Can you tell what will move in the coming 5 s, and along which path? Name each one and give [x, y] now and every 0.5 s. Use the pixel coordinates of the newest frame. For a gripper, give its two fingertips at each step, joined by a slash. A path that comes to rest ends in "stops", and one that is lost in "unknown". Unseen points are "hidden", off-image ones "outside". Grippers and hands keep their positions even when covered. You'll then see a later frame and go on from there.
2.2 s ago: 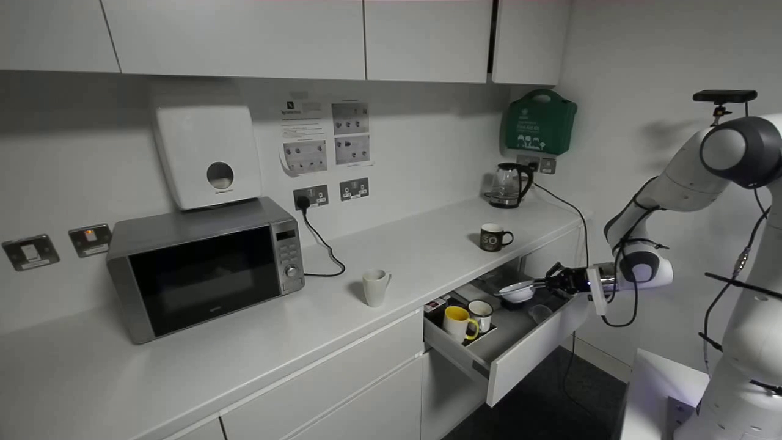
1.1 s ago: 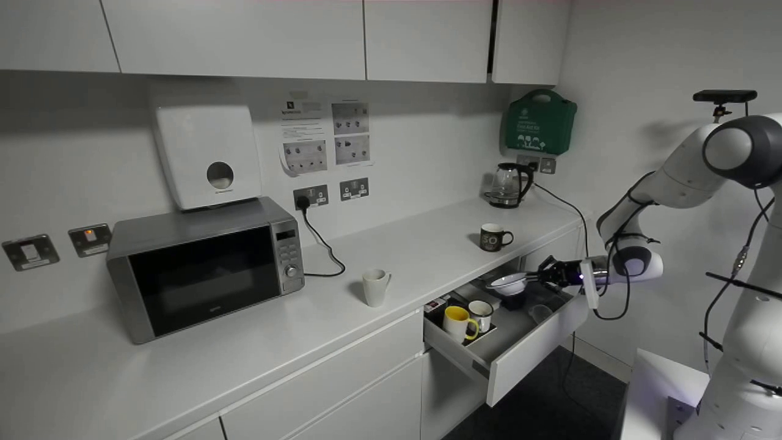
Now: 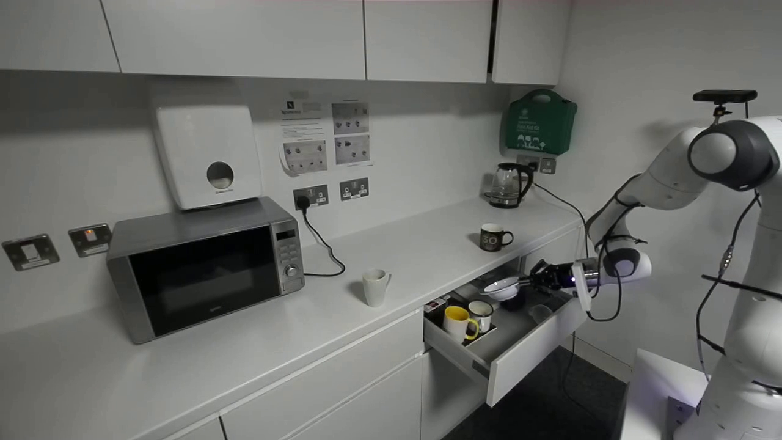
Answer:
white bowl with green rim: [502, 290] [499, 295] [500, 302] [510, 319] [511, 325] stops
gripper: [518, 285]/[518, 284] [515, 290]/[515, 289] [513, 293]/[512, 290] [517, 299]/[511, 282] [519, 301]/[512, 278] [518, 297]/[511, 274] [518, 287]/[511, 265] [522, 270]/[514, 249] [522, 260]/[512, 244] [520, 253]/[510, 244] [514, 245]/[505, 242]

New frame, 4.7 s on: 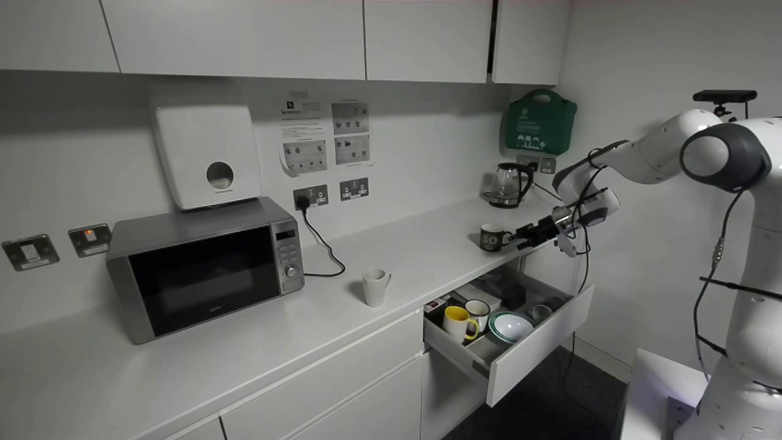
gripper: [518, 249]/[508, 243] [512, 243]/[502, 241] [512, 242]/[500, 242] [517, 244]/[505, 244] [518, 242]/[506, 243] [512, 239]/[501, 241] [506, 242]/[496, 244] [503, 244]/[500, 245] [502, 243]/[500, 244] [503, 244]/[500, 245] [512, 249]/[509, 250]

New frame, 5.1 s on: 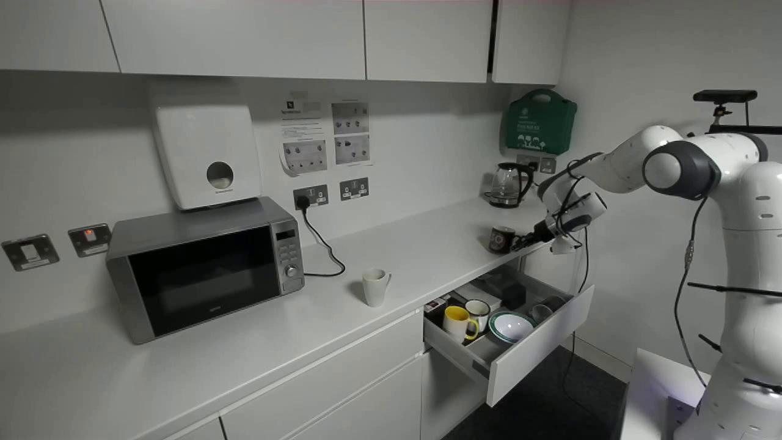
white bowl with green rim: [511, 326] [511, 326] [511, 326] [511, 326] [511, 326] [511, 326] [510, 322] [492, 342] stops
black patterned mug: [503, 240] [517, 242] [542, 251] [539, 259] [536, 268] [533, 279] [522, 309] [507, 314] stops
gripper: [514, 251]/[512, 251] [530, 243]/[527, 243] [545, 238]/[543, 238] [546, 242]/[543, 242] [538, 252]/[535, 251] [533, 261]/[530, 260] [522, 259]/[519, 258] [519, 258]/[516, 257] [518, 258]/[515, 257] [516, 255]/[513, 253] [518, 253]/[509, 248]

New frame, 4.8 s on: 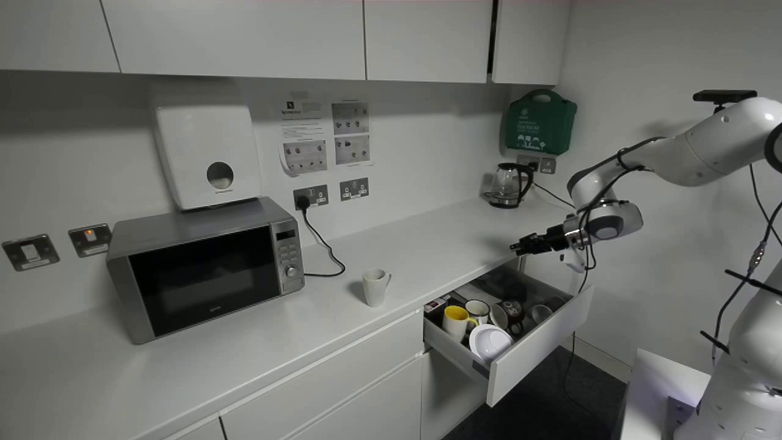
gripper: [517, 254]/[510, 251] [516, 249]/[506, 243] [499, 245]/[489, 244] [480, 244]/[477, 252] [460, 246]/[461, 259] [444, 244]/[448, 257] [427, 248]/[432, 260] [414, 250]/[419, 261] [403, 260]/[408, 270] [393, 266]/[398, 276] [392, 267]/[398, 277]

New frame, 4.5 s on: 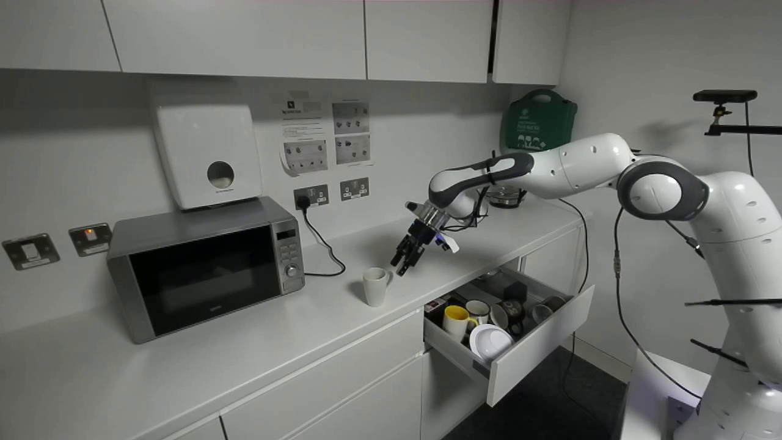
tall white mug: [376, 287] [376, 287] [376, 287] [376, 287] [376, 287] [376, 287] [376, 287] [376, 287] [378, 285] [388, 280] [399, 263]
gripper: [393, 266]/[399, 276] [391, 267]/[397, 277] [394, 272]/[401, 281] [390, 277]/[399, 284] [391, 276]/[400, 283] [389, 279]/[399, 286] [388, 286]/[394, 290] [390, 289]/[391, 290] [392, 288]/[392, 289] [400, 283]/[401, 284] [409, 270]/[410, 270]

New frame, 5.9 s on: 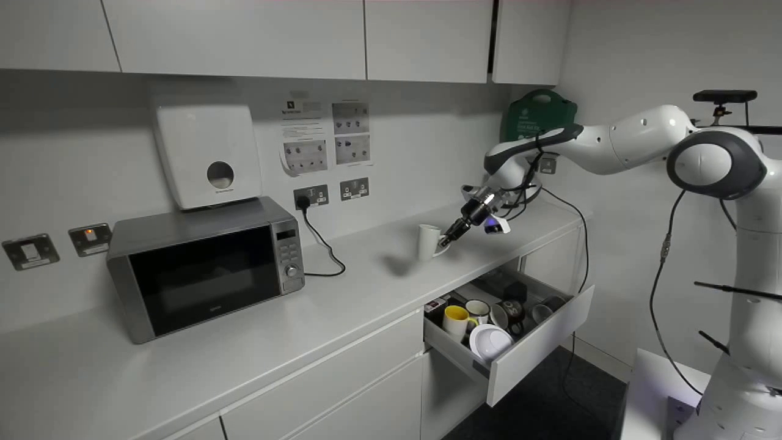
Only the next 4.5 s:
tall white mug: [430, 242] [447, 251] [460, 262] [469, 268] [478, 274] [488, 280] [499, 281] [506, 278] [512, 278] [517, 279]
gripper: [439, 249]/[440, 249] [457, 258]/[458, 258] [471, 268]/[472, 268] [479, 273]/[479, 273] [489, 279]/[489, 278] [498, 286]/[498, 285] [508, 286]/[508, 286] [516, 283]/[515, 282] [520, 282]/[520, 281] [529, 284]/[529, 284]

